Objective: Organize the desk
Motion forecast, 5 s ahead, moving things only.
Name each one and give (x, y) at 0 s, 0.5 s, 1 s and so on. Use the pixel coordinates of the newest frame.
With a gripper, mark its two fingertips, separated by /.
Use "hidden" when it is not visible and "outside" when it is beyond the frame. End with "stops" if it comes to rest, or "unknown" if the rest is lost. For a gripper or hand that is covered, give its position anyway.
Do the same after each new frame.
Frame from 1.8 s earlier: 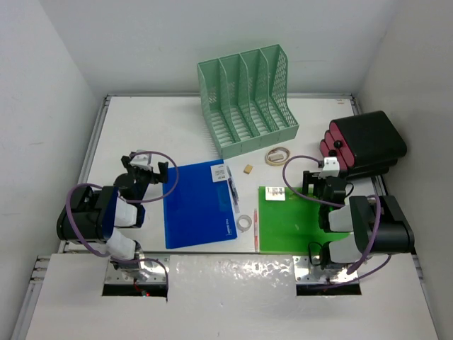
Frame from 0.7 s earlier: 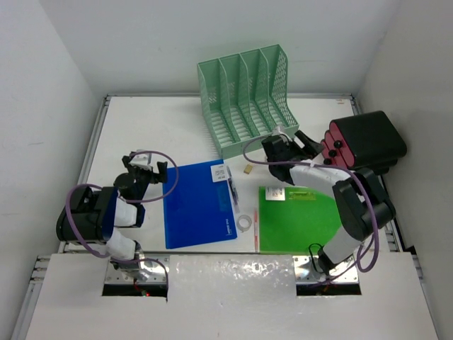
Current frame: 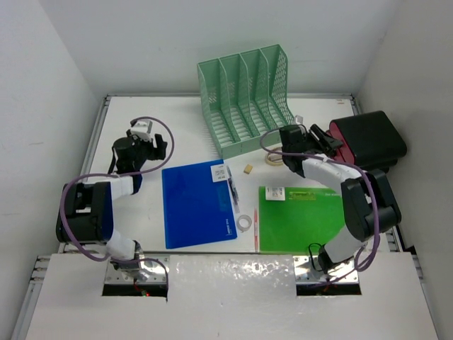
pink top drawer: (348, 144) (348, 144) (348, 144) (350, 144) (350, 144) (350, 144) (349, 144) (339, 147) stops
robot's right gripper: (331, 151)/(340, 142) (329, 145)/(335, 137) (335, 143)/(339, 138) (333, 143)/(333, 142) (333, 147)/(339, 141) (338, 147)/(343, 143) (336, 147)/(340, 144) (318, 150)/(322, 146) (296, 150)/(311, 137) (244, 162)/(260, 155) (240, 165)/(254, 164)

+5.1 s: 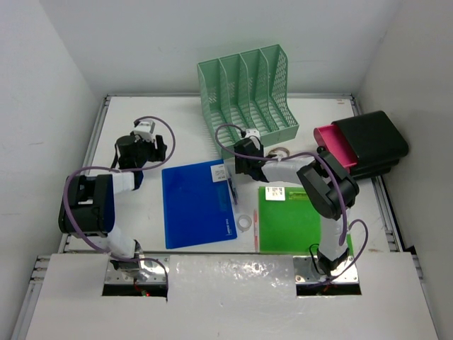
robot's left gripper: (152, 143)/(166, 146) (150, 140)/(164, 143) (154, 134)/(168, 138) (173, 136)/(184, 142) (177, 140)/(188, 147) (177, 140)/(188, 147) (179, 141)/(189, 148) stops
robot's right gripper: (241, 166)/(254, 164) (248, 166)/(249, 165) (297, 122)/(299, 122) (334, 133)/(335, 133) (336, 138)/(346, 137) (320, 116)/(335, 113) (272, 145)/(283, 139) (272, 152)/(283, 147) (273, 158)/(285, 155) (271, 160)/(281, 157) (274, 159)/(277, 157)

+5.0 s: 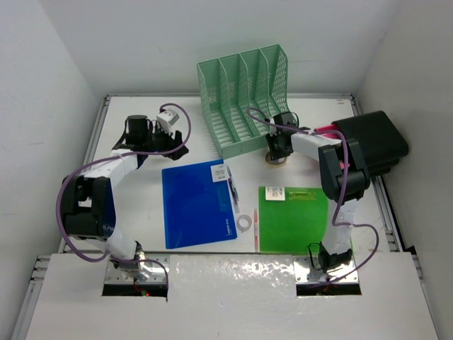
small white eraser: (277, 157) hidden hidden hidden hidden (333, 161) (333, 161) (333, 161) hidden hidden hidden
pink top drawer: (336, 148) (336, 148) (336, 148) (336, 148) (336, 148) (335, 149) (335, 149) (335, 149) (339, 148) (346, 145) (348, 145)
robot's right gripper: (274, 158)/(277, 157) (277, 142)/(281, 141) (328, 127)/(333, 126) (336, 142)/(341, 140) (339, 148)/(349, 145) (337, 146)/(349, 142) (301, 136)/(309, 131) (306, 152)/(309, 145) (317, 151)/(321, 146) (332, 147)/(336, 143) (338, 143)/(341, 141)

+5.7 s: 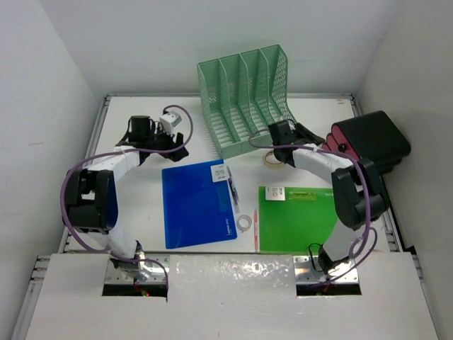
small clear tape roll: (244, 222) (244, 222) (244, 222) (244, 222) (244, 222) (244, 222) (244, 222) (244, 222) (244, 223) (251, 210) (257, 195)
pink middle drawer: (345, 154) (345, 154) (346, 154) (343, 155) (335, 158) (331, 159) stops
robot's left gripper: (178, 147)/(189, 153) (179, 146)/(189, 153) (179, 147)/(189, 154) (157, 139)/(170, 144) (145, 139)/(159, 143) stops
robot's right gripper: (317, 148)/(324, 140) (334, 159)/(339, 152) (338, 160)/(341, 155) (333, 160)/(336, 155) (319, 164)/(322, 159) (305, 164)/(314, 153) (260, 165)/(270, 157) (243, 213)/(249, 209) (243, 218)/(247, 214) (248, 219)/(248, 218) (305, 158)/(306, 157)

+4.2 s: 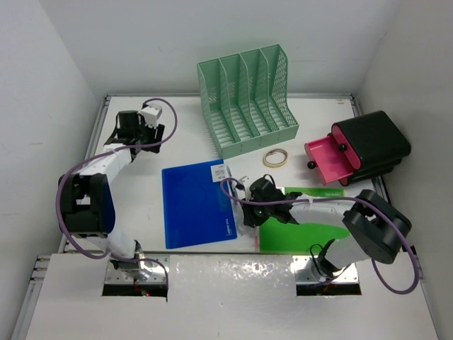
beige masking tape roll: (276, 158) (276, 158) (276, 158) (276, 158) (276, 158) (276, 158) (276, 158) (276, 158) (275, 158) (276, 155) (297, 146)
small clear tape roll: (244, 225) (256, 198) hidden hidden hidden (330, 165) hidden hidden hidden hidden (330, 165)
robot's right gripper: (244, 222)/(247, 220) (259, 197)/(259, 196) (327, 158)/(328, 158) (334, 156)/(335, 156) (336, 159)/(337, 158) (334, 158)/(340, 157) (271, 149)/(292, 135) (255, 158)/(265, 154) (264, 161)/(269, 159) (266, 164)/(266, 164) (277, 137)/(278, 137)

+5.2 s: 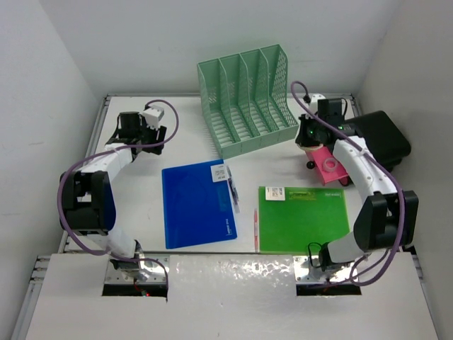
beige masking tape roll: (309, 142) (323, 150) (327, 155) (328, 159) hidden (329, 159) (335, 157) (338, 154) hidden hidden hidden
pink middle drawer: (330, 159) (330, 159) (330, 159) (330, 159) (330, 159) (330, 159) (335, 157) (341, 155) (346, 152) stops
robot's right gripper: (297, 141)/(297, 141) (311, 146)/(312, 147) (316, 152)/(319, 153) (319, 151)/(328, 152) (291, 150)/(292, 150) (296, 177)/(298, 176) (318, 177)/(319, 177) (335, 165)/(335, 165) (341, 163)/(342, 163) (317, 160)/(324, 153) (328, 164)/(332, 158)

